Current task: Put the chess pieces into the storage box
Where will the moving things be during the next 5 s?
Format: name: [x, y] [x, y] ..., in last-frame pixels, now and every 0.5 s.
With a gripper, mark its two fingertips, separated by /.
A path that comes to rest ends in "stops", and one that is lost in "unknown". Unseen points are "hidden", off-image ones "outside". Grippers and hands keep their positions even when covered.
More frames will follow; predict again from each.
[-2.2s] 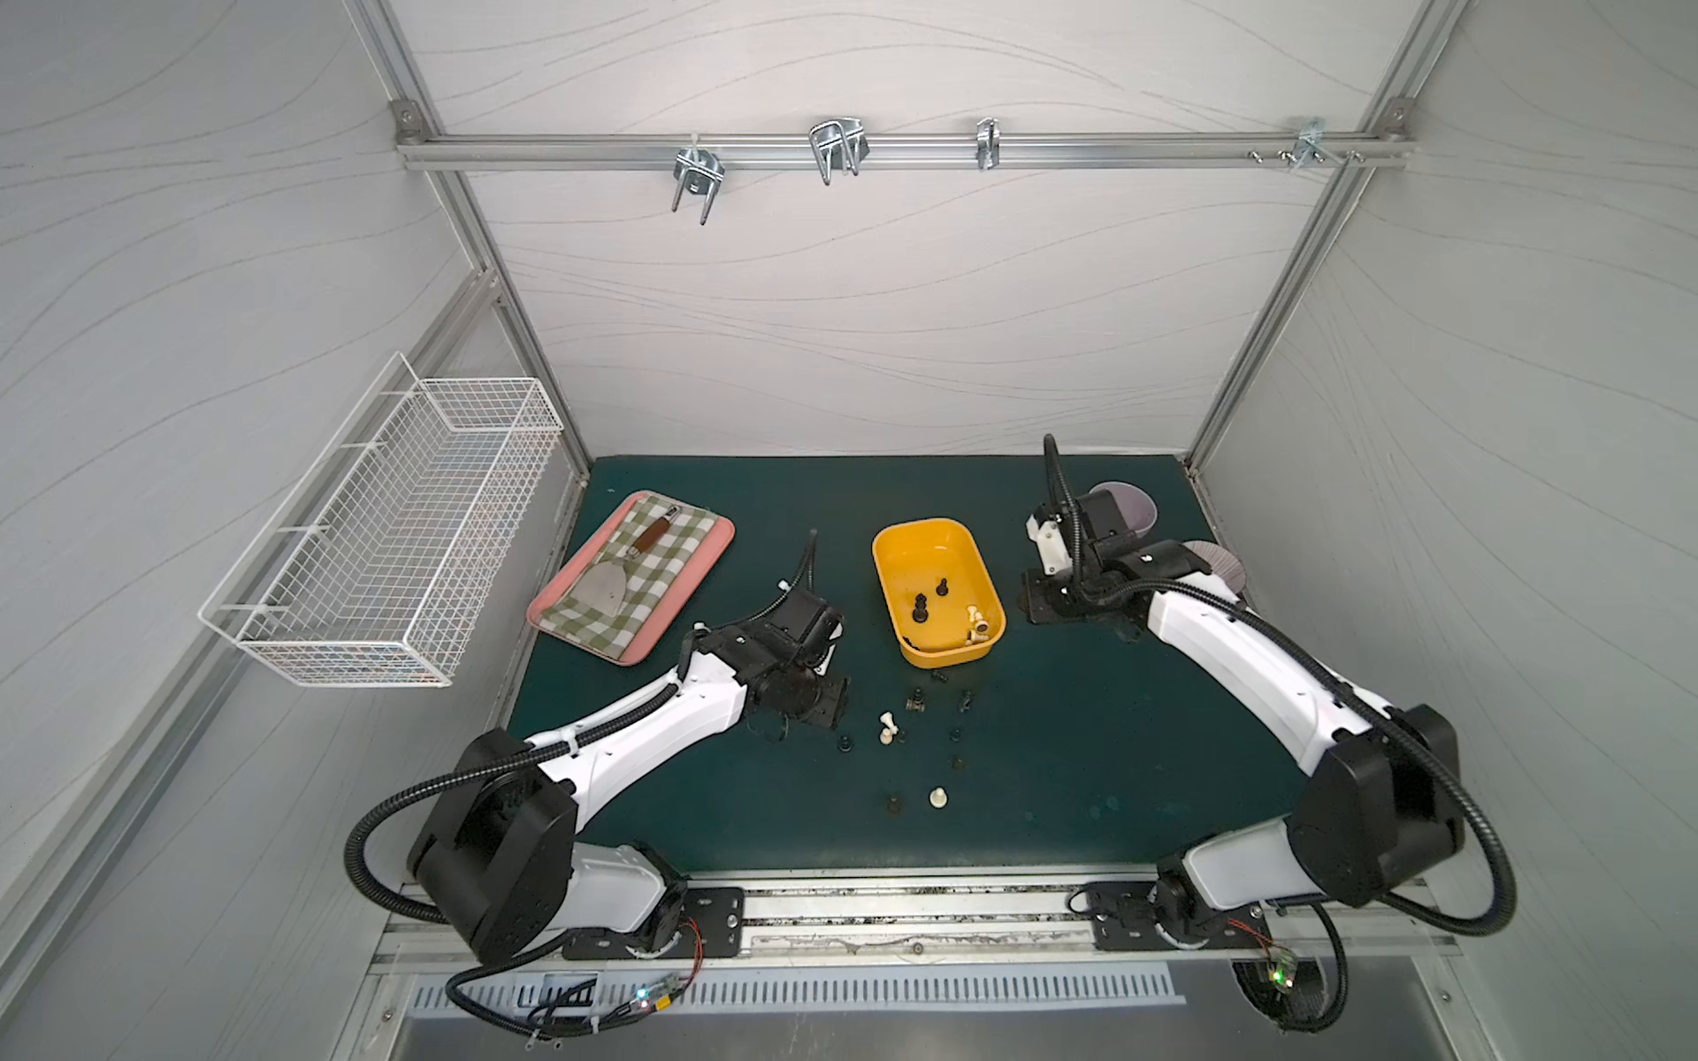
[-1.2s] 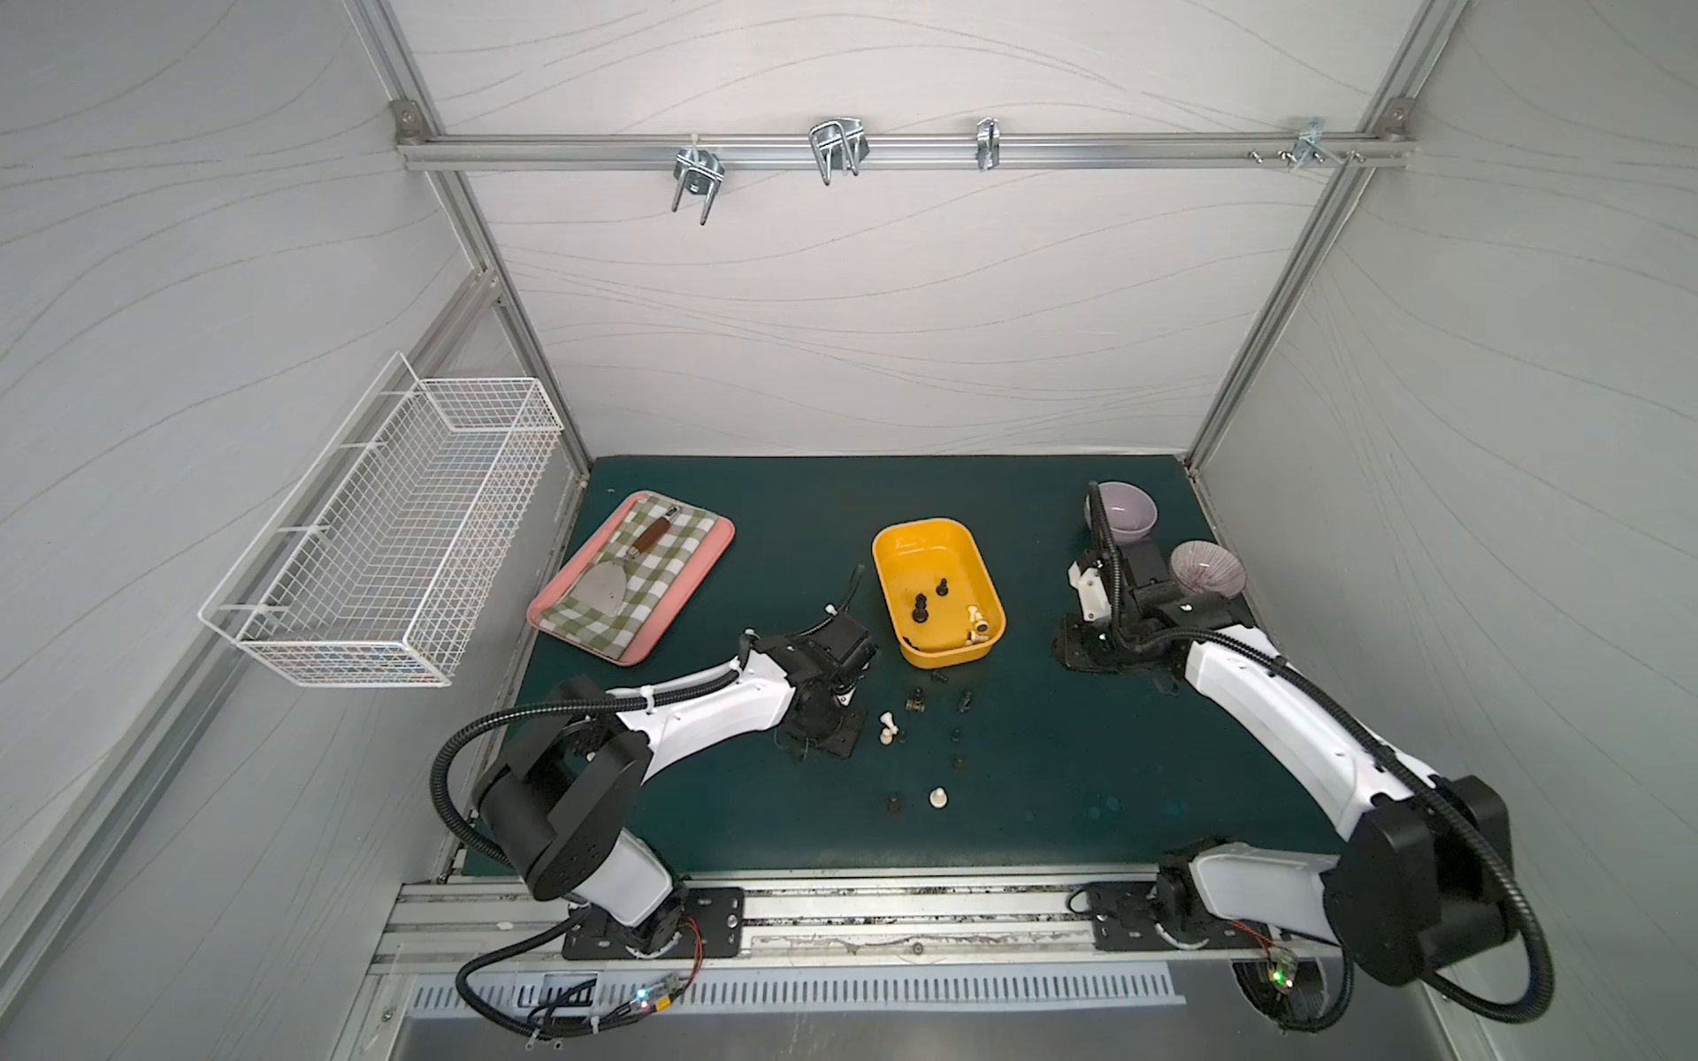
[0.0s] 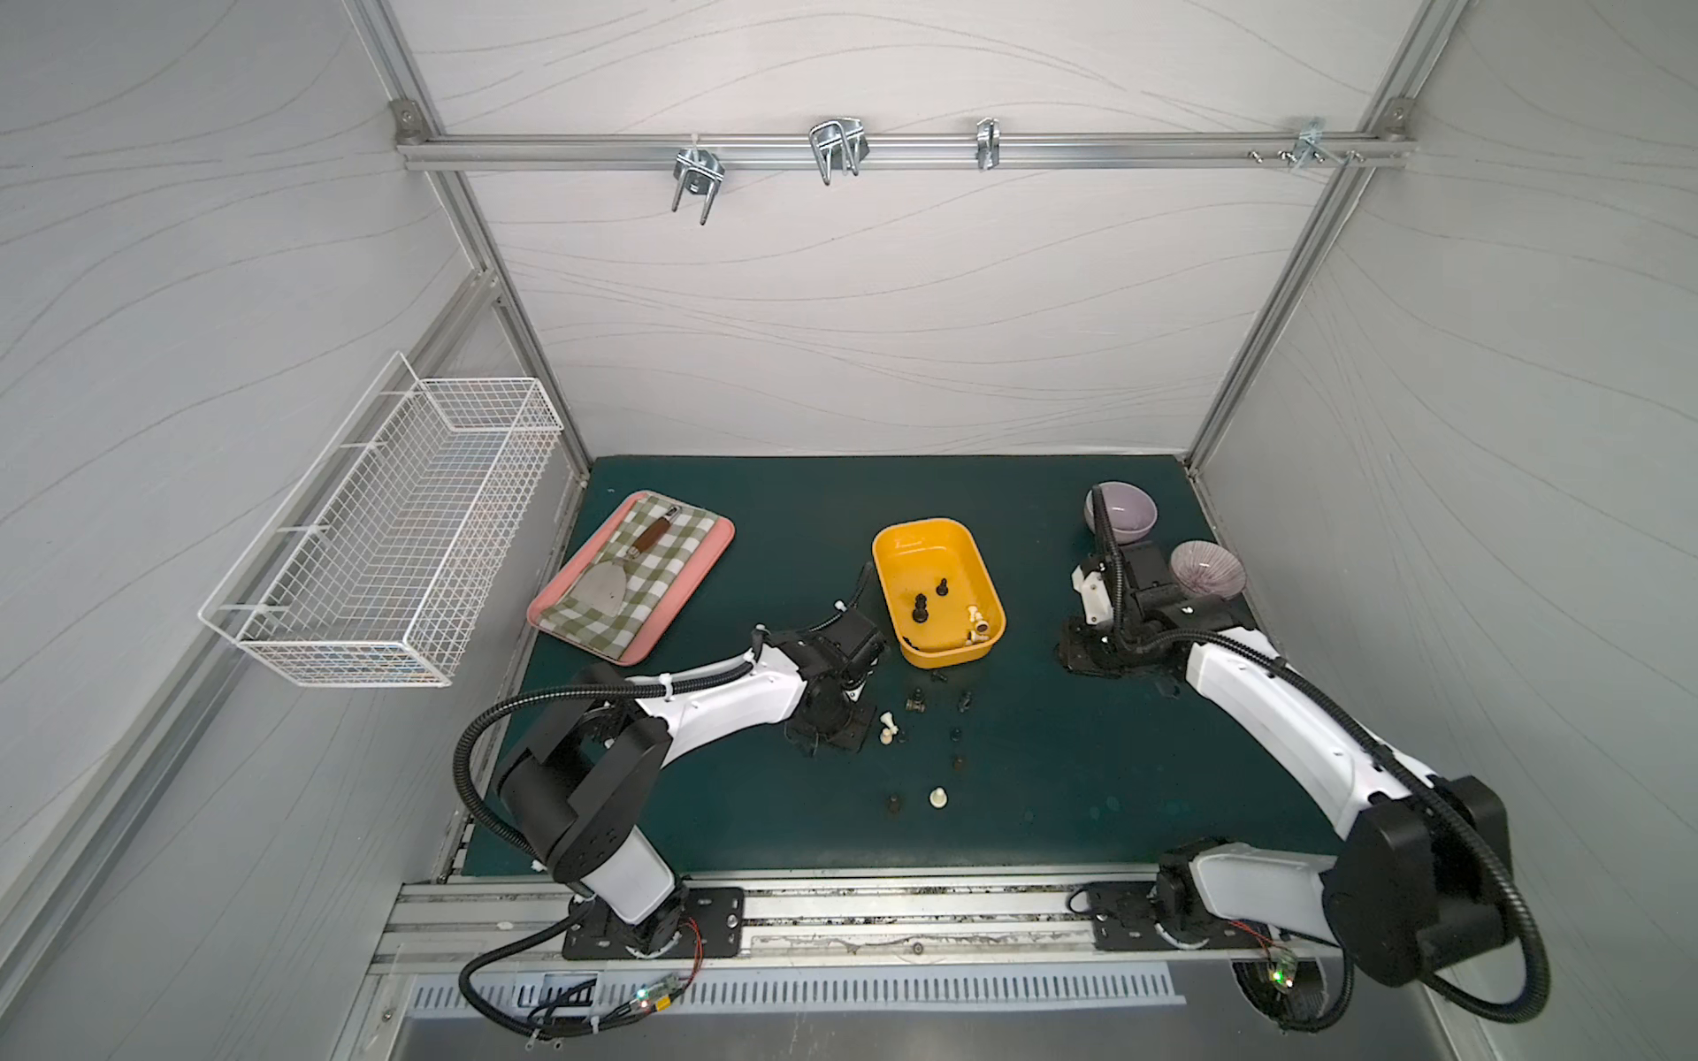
black chess piece: hidden [836, 692] [862, 613] hidden hidden hidden hidden hidden [931, 552] stops
left gripper: [846, 745]/[854, 737] [862, 692]/[873, 684] [891, 610]/[902, 602] [911, 581]/[922, 573] [916, 574]/[926, 566] [918, 578]/[929, 569] [918, 578]/[931, 564] [903, 576]/[917, 563] [830, 578]/[844, 565] [817, 635]/[833, 624] [808, 656]/[824, 645]
right gripper: [1069, 671]/[1059, 653] [1072, 668]/[1061, 650] [1074, 671]/[1064, 653] [1077, 677]/[1067, 659] [1077, 682]/[1067, 663] [1077, 682]/[1067, 663] [1077, 682]/[1067, 663] [1073, 684]/[1062, 665] [1051, 695]/[1040, 676] [1010, 712]/[1000, 694] [978, 716]/[968, 700]

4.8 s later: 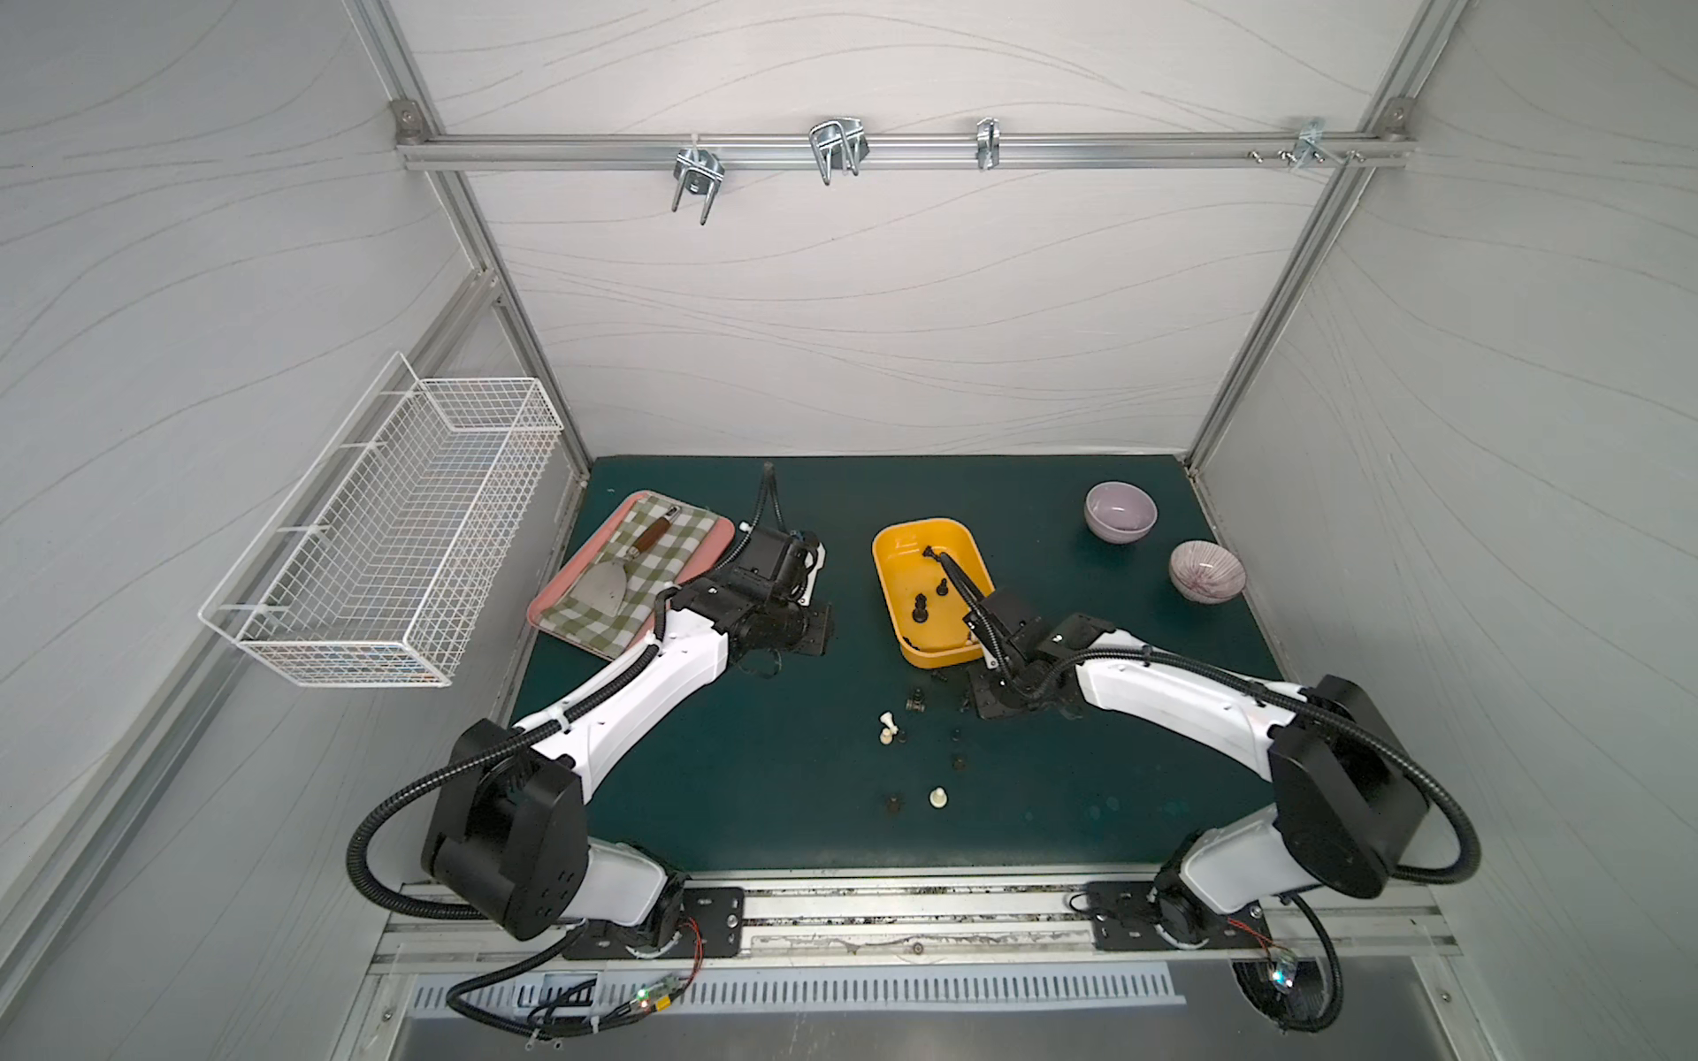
black chess piece: [966, 703] hidden hidden hidden hidden hidden hidden hidden hidden hidden [958, 613]
right gripper: [984, 716]/[974, 700] [969, 716]/[958, 698] [963, 716]/[952, 698] [966, 711]/[956, 698] [967, 707]/[959, 698] [972, 698]/[967, 690] [988, 670]/[983, 662] [979, 641]/[974, 633] [970, 611]/[965, 603] [966, 609]/[961, 601] [966, 604]/[954, 592]

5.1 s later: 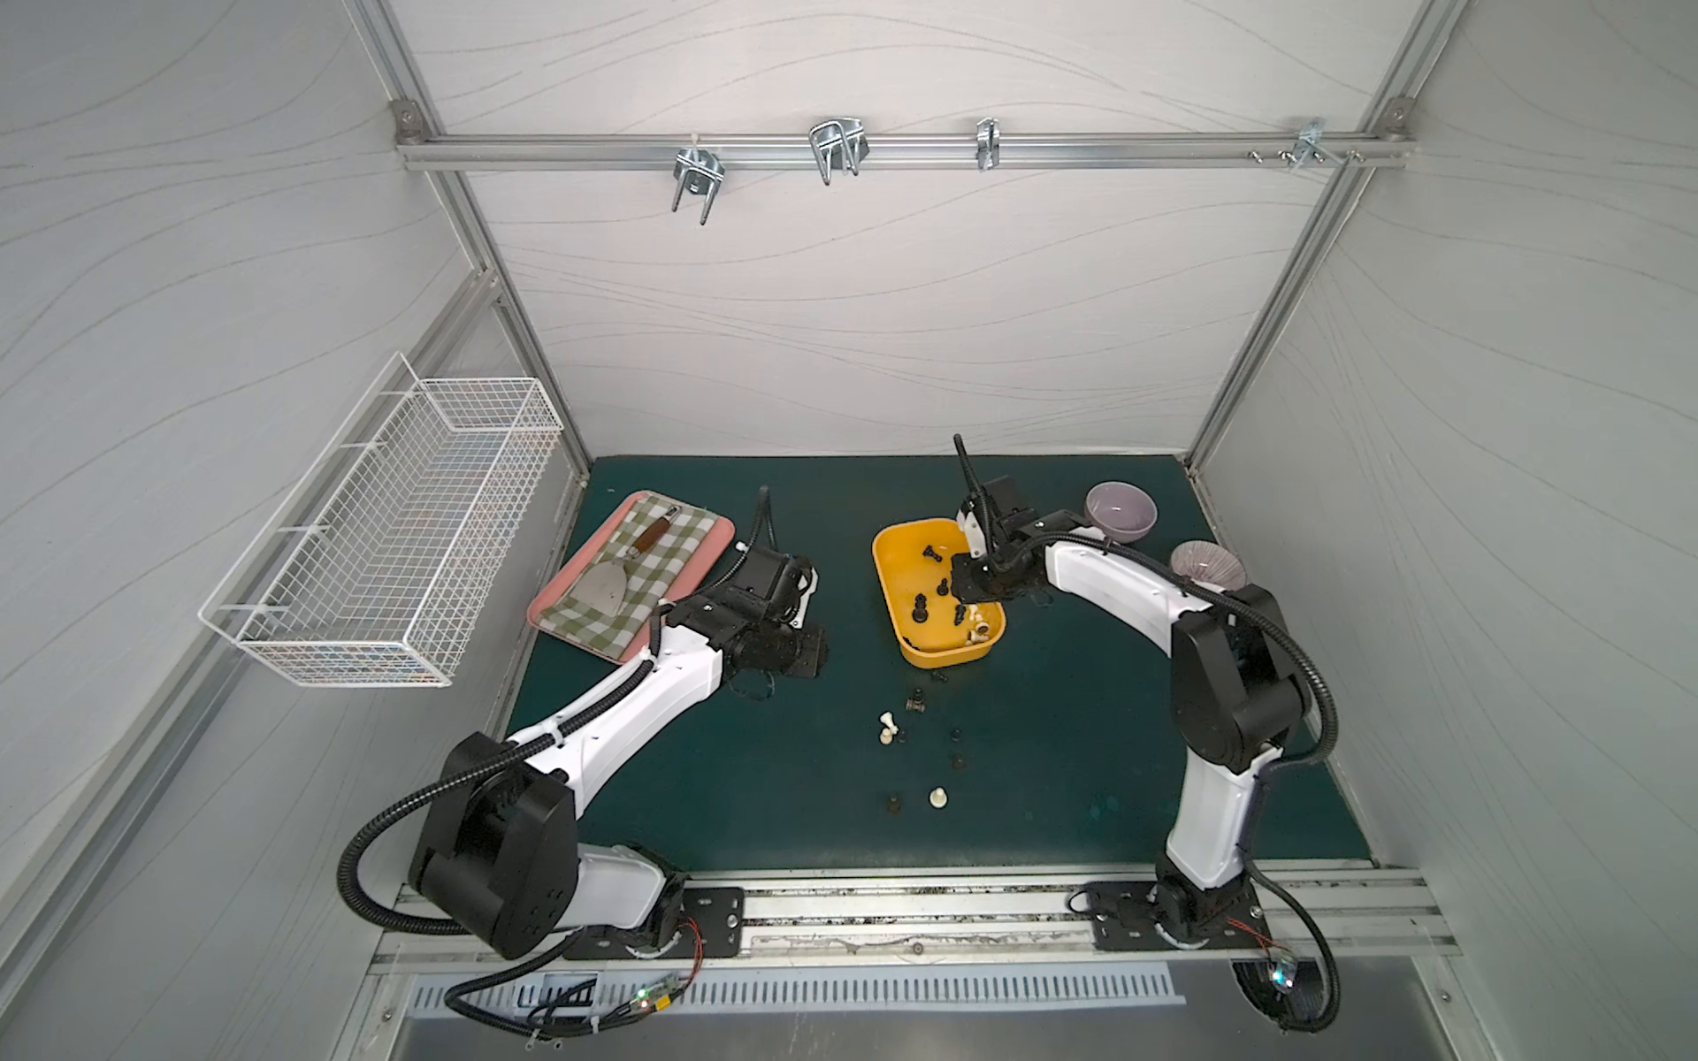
left gripper: [807, 674]/[823, 663] [814, 680]/[830, 668] [836, 694]/[852, 680] [852, 712]/[868, 696] [852, 742]/[868, 724] [861, 749]/[876, 730] [872, 750]/[888, 731] [881, 750]/[896, 732] [882, 747]/[894, 733] [883, 744]/[892, 734] [881, 710]/[889, 703]
right gripper: [966, 602]/[952, 589] [989, 602]/[975, 587] [1020, 637]/[1008, 620] [1041, 667]/[1030, 649] [1058, 684]/[1045, 665] stops

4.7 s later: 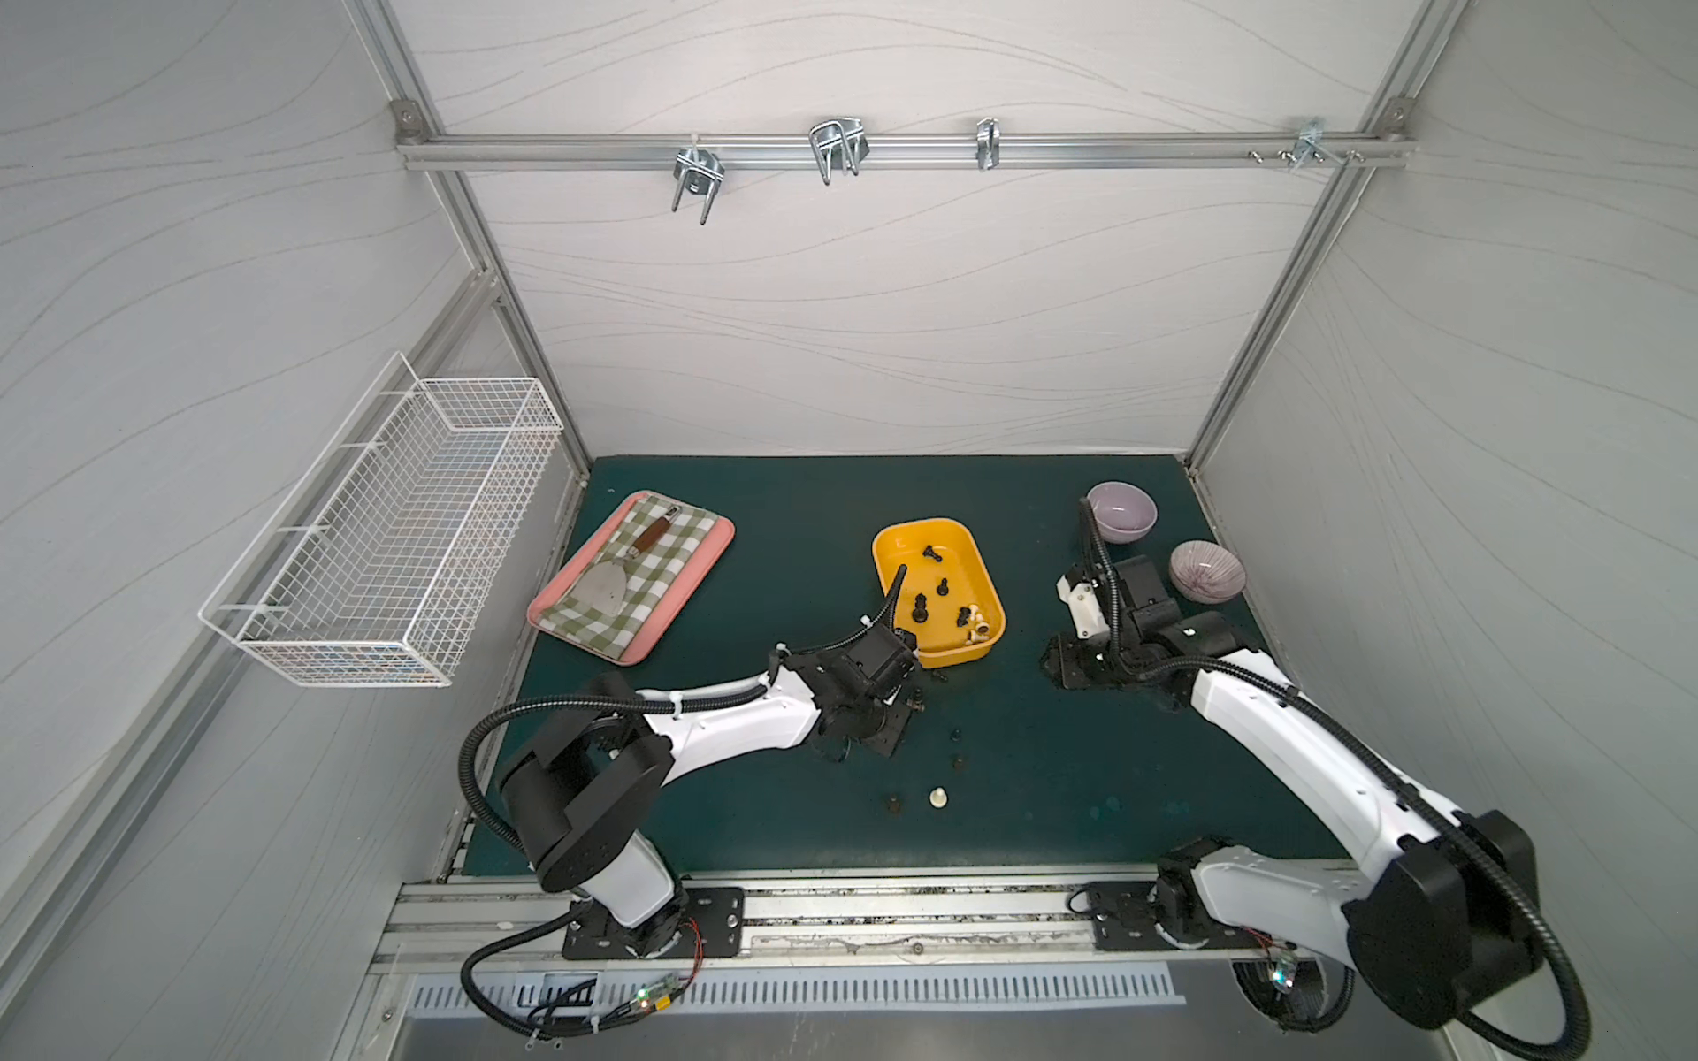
left gripper: [883, 743]/[891, 735] [878, 682]/[887, 674] [875, 622]/[885, 614] [906, 576]/[916, 568] [912, 559]/[923, 551] [910, 559]/[928, 549] [910, 560]/[929, 549] [902, 554]/[920, 543] [892, 548]/[911, 536] [877, 560]/[894, 546] [857, 579]/[873, 566]

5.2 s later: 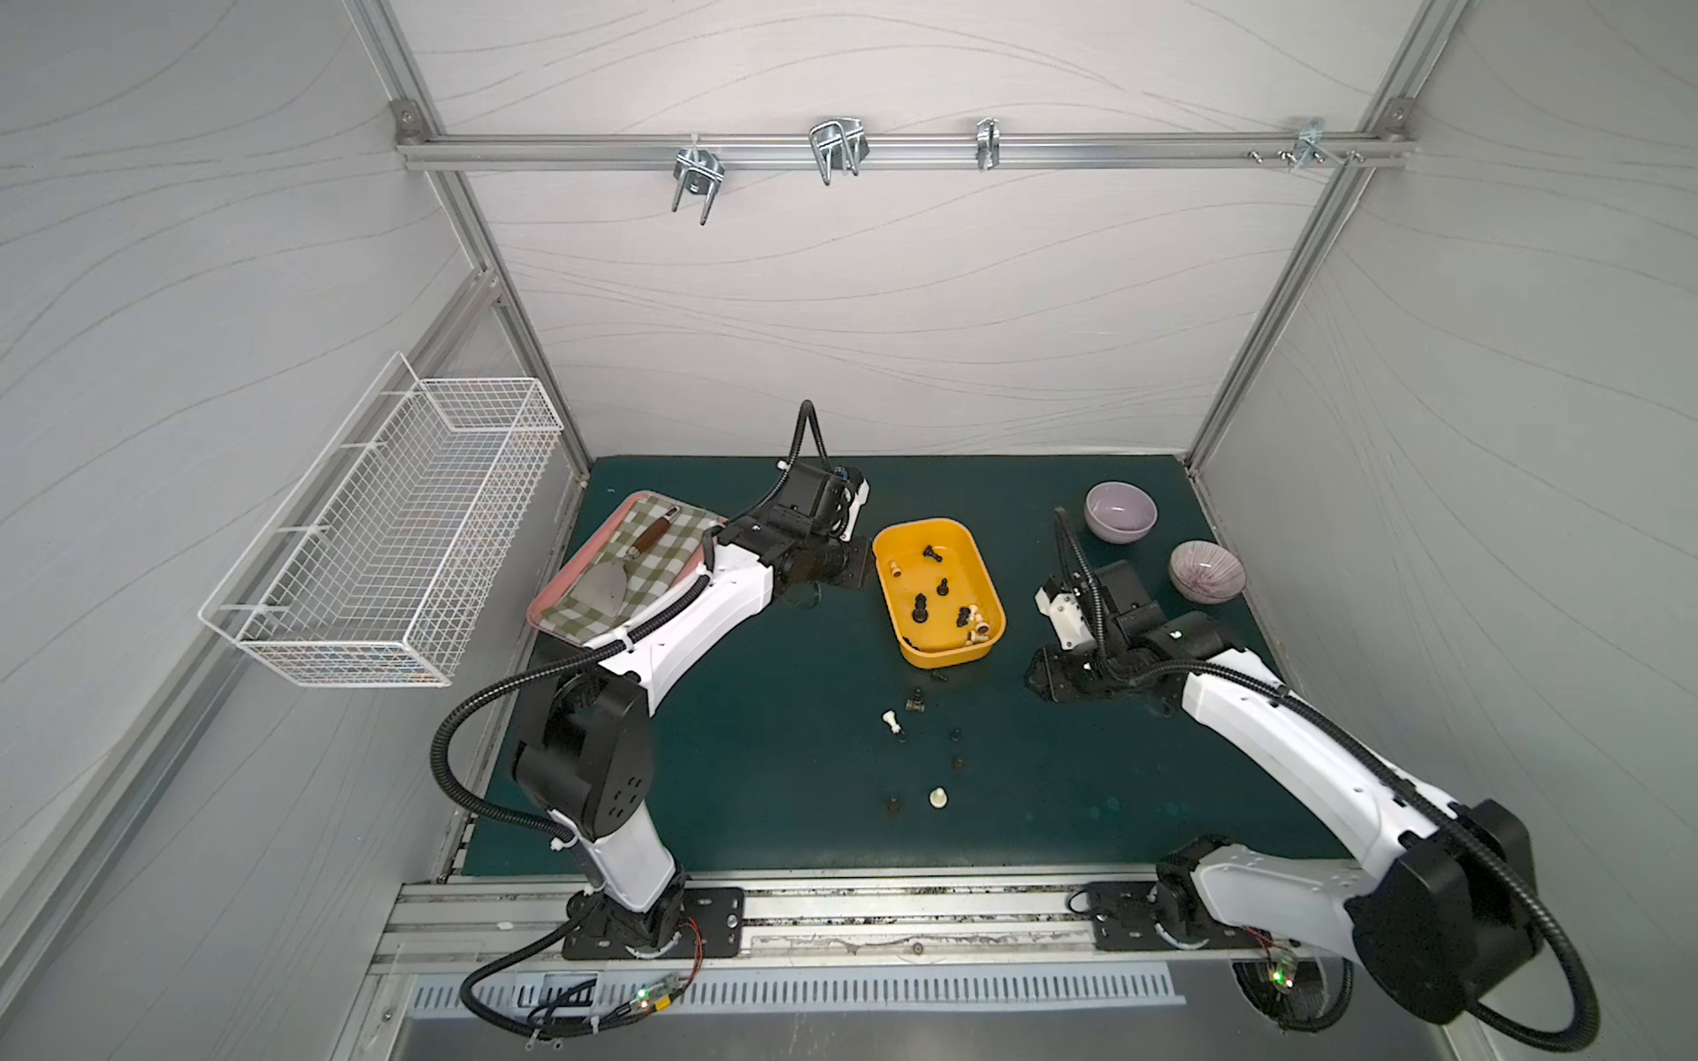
left gripper: [849, 586]/[865, 573] [839, 601]/[855, 588] [830, 618]/[846, 605] [822, 635]/[838, 622] [815, 648]/[831, 635] stops
right gripper: [1040, 698]/[1027, 679] [1025, 704]/[1012, 686] [1010, 709]/[997, 690] [995, 714]/[982, 695] [977, 725]/[964, 706] [964, 737]/[951, 720] [965, 731]/[952, 716] [968, 712]/[958, 700] [972, 692]/[963, 683] [969, 666]/[961, 658] [959, 631]/[951, 624]

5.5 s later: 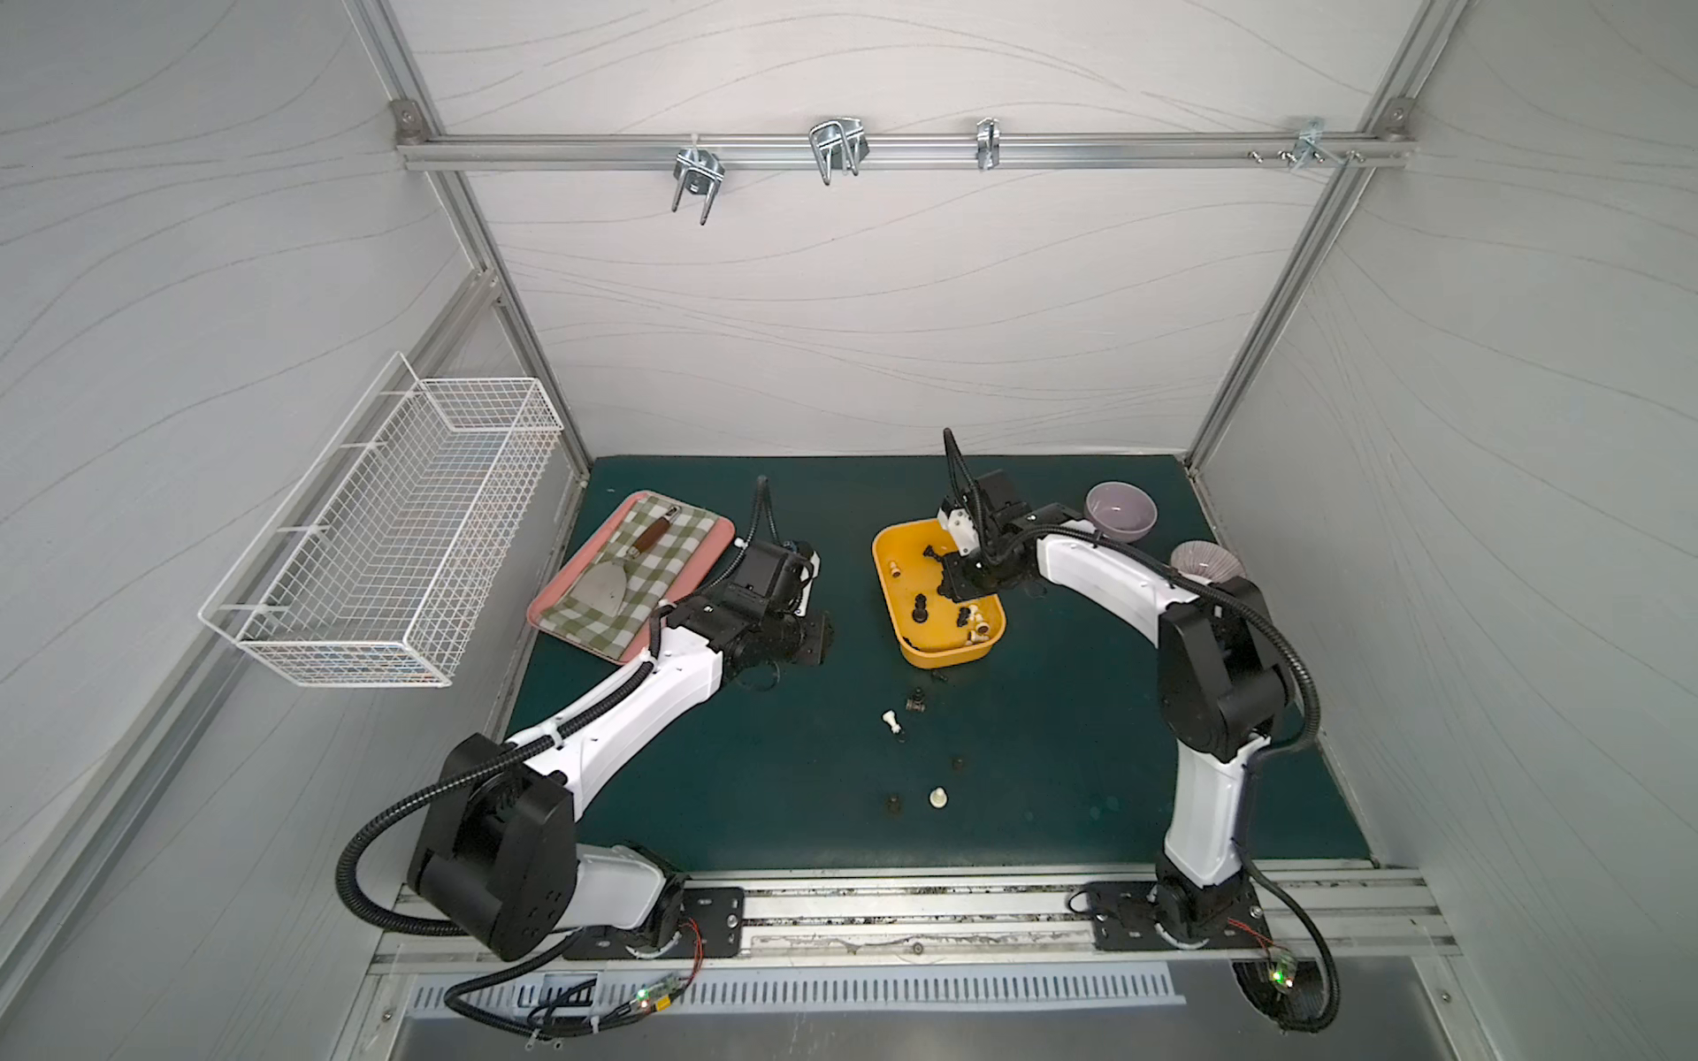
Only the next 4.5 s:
left gripper: [809, 663]/[825, 650] [809, 663]/[825, 650] [807, 668]/[823, 655] [807, 671]/[823, 657] [807, 673]/[823, 659] [807, 676]/[823, 663] [812, 685]/[828, 670] [840, 710]/[856, 692] [869, 731]/[885, 712] [889, 737]/[905, 716]
right gripper: [950, 599]/[942, 592] [947, 589]/[939, 580] [952, 586]/[937, 573] [959, 575]/[945, 560] [988, 609]/[974, 593] [1019, 660]/[1006, 643] [1041, 711]/[1029, 692] [1045, 726]/[1035, 708] stops

